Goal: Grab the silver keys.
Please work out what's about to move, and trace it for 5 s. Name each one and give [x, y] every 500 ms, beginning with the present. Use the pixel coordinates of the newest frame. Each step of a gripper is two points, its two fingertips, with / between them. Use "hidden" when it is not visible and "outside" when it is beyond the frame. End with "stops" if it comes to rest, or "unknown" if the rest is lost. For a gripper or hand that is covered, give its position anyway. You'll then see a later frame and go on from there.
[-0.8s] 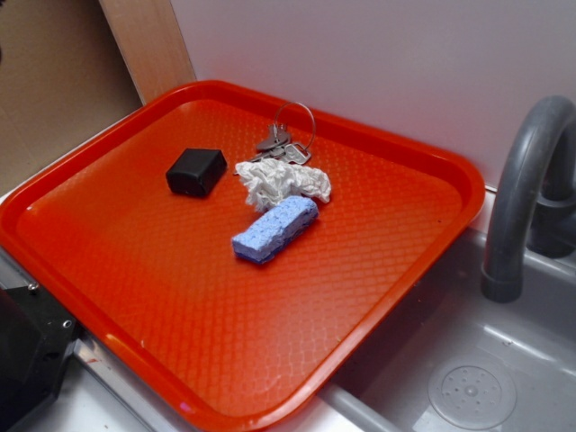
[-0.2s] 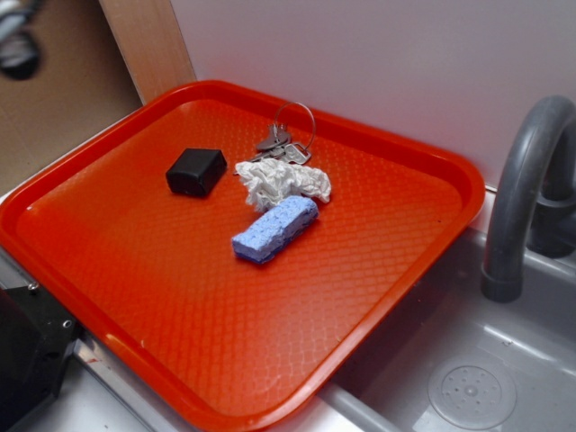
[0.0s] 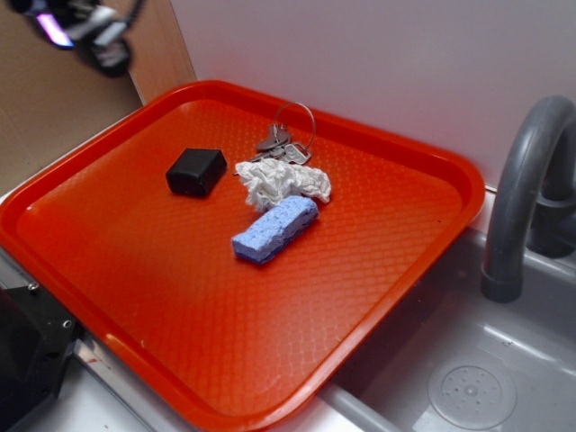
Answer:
silver keys on a ring: [282, 144] [282, 144] [282, 144] [282, 144] [282, 144] [282, 144] [281, 147] [280, 146] [279, 145] [277, 139] [229, 95]
robot's right gripper: [76, 43]/[115, 63] [196, 45]/[228, 60] [225, 41]/[235, 81] [251, 80]/[261, 113] [277, 122]/[289, 147] [297, 130]/[314, 153] [303, 135]/[315, 152] [305, 135]/[317, 152] [310, 137]/[317, 148] [316, 136]/[320, 145] [243, 69]/[249, 76]

